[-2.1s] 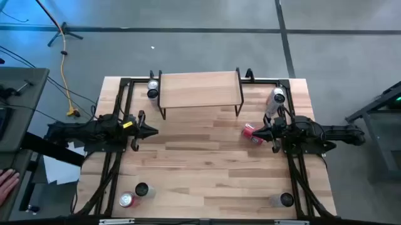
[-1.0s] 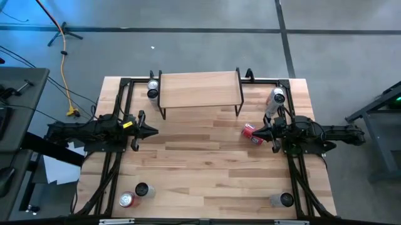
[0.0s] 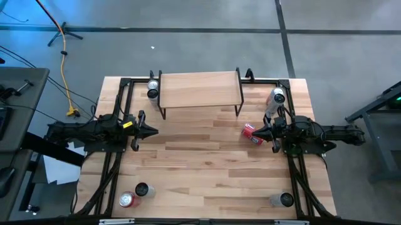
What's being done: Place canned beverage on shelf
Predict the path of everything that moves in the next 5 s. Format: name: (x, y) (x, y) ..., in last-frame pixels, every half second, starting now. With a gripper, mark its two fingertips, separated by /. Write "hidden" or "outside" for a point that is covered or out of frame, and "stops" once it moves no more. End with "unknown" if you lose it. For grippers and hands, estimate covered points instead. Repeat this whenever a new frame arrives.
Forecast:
robot's right gripper: (252, 134)/(252, 134) (252, 134)/(252, 134) (252, 134)/(252, 134) (252, 134)/(252, 134) (252, 134)/(252, 134) (252, 134)/(252, 134) (264, 111)/(264, 111) (271, 94)/(270, 93) (253, 108)/(258, 103) (251, 120)/(264, 115) (249, 134)/(260, 124)

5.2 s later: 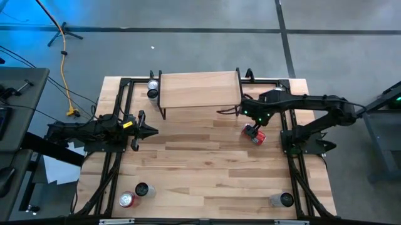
red soda can: (253, 134) (253, 134) (253, 134) (251, 133) (240, 129) (229, 124) (224, 125) (222, 126) (222, 128) (217, 130) (214, 131)
robot's left gripper: (158, 132)/(158, 132) (158, 132)/(158, 132) (158, 132)/(158, 132) (158, 132)/(158, 132) (158, 132)/(158, 132) (152, 126)/(152, 126) (141, 108)/(140, 109) (161, 109)/(156, 120) (176, 112)/(174, 125) (197, 112)/(198, 125) (202, 120)/(201, 134)
robot's right gripper: (249, 133)/(259, 122) (257, 138)/(266, 127) (254, 141)/(264, 132) (254, 141)/(262, 133) (250, 139)/(256, 132) (231, 134)/(236, 125) (226, 135)/(231, 127) (225, 136)/(229, 127) (225, 137)/(228, 128) (218, 140)/(220, 130) (217, 140)/(220, 129)

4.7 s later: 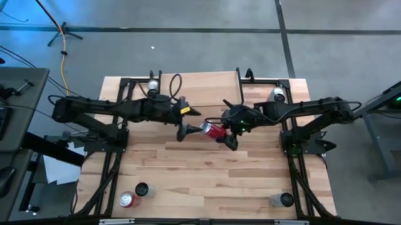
red soda can: (215, 131) (213, 131) (212, 130) (212, 130) (212, 131) (212, 131) (207, 128) (196, 120) (185, 111) (184, 108) (188, 108)
robot's left gripper: (202, 116)/(203, 129) (204, 120)/(203, 134) (209, 120)/(208, 134) (211, 124)/(209, 138) (212, 125)/(210, 136) (212, 125)/(210, 136) (209, 124)/(208, 136) (192, 105)/(193, 117) (177, 101)/(177, 112) (182, 101)/(181, 112) (186, 102)/(184, 113)
robot's right gripper: (217, 140)/(220, 130) (216, 140)/(218, 129) (216, 140)/(218, 129) (215, 141)/(217, 130) (215, 141)/(217, 130) (215, 142)/(217, 130) (215, 142)/(218, 129) (222, 129)/(226, 116) (211, 129)/(214, 118) (200, 119)/(202, 108) (197, 115)/(198, 104)

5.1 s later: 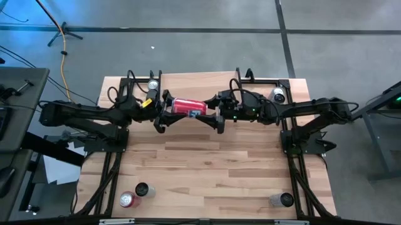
red soda can: (189, 108) (191, 109) (194, 114) (218, 98) (229, 89) stops
robot's left gripper: (187, 102)/(185, 113) (189, 103)/(187, 113) (187, 100)/(185, 112) (173, 91)/(173, 103) (172, 90)/(173, 102) (172, 90)/(173, 103) (184, 95)/(187, 106) (205, 85)/(206, 86) (219, 90)/(219, 90) (219, 90)/(219, 90) (214, 85)/(214, 85)
robot's right gripper: (196, 116)/(197, 104) (196, 115)/(197, 106) (199, 117)/(200, 107) (219, 101)/(225, 92) (226, 90)/(235, 84) (223, 92)/(232, 87) (223, 92)/(232, 87) (223, 92)/(232, 87) (224, 92)/(233, 87) (223, 91)/(233, 85) (222, 89)/(233, 82)

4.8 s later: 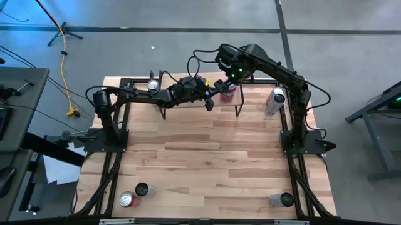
red soda can: (228, 91) (232, 88) (232, 88) (232, 88) (232, 88) (232, 88) (232, 86) (232, 81) (232, 76) stops
robot's left gripper: (219, 90)/(219, 90) (202, 74)/(202, 74) (192, 74)/(192, 74) (177, 90)/(177, 90) (166, 99)/(166, 99) (166, 99)/(166, 99) stops
robot's right gripper: (221, 91)/(233, 84) (226, 83)/(236, 76) (236, 74)/(246, 66) (250, 92)/(254, 89) (233, 105)/(234, 105) (228, 99)/(228, 99) (229, 94)/(229, 94) (231, 87)/(231, 87) (232, 81)/(232, 81) (232, 80)/(232, 80) (226, 93)/(226, 93)

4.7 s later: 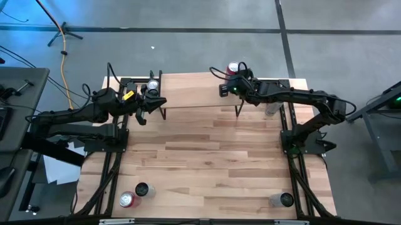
robot's left gripper: (166, 100)/(166, 100) (166, 103)/(166, 103) (166, 103)/(166, 103) (167, 101)/(166, 104) (162, 94)/(160, 104) (162, 95)/(159, 106) (166, 97)/(165, 107) (164, 93)/(161, 102) (164, 98)/(159, 110) (170, 107)/(165, 116) (169, 149)/(171, 159)
robot's right gripper: (230, 83)/(230, 83) (225, 101)/(225, 101) (222, 103)/(222, 103) (222, 103)/(222, 103) (221, 105)/(222, 102) (220, 112)/(221, 110) (223, 115)/(223, 115) (223, 115)/(223, 115) (223, 113)/(223, 113) (224, 115)/(224, 115) (228, 122)/(228, 122)

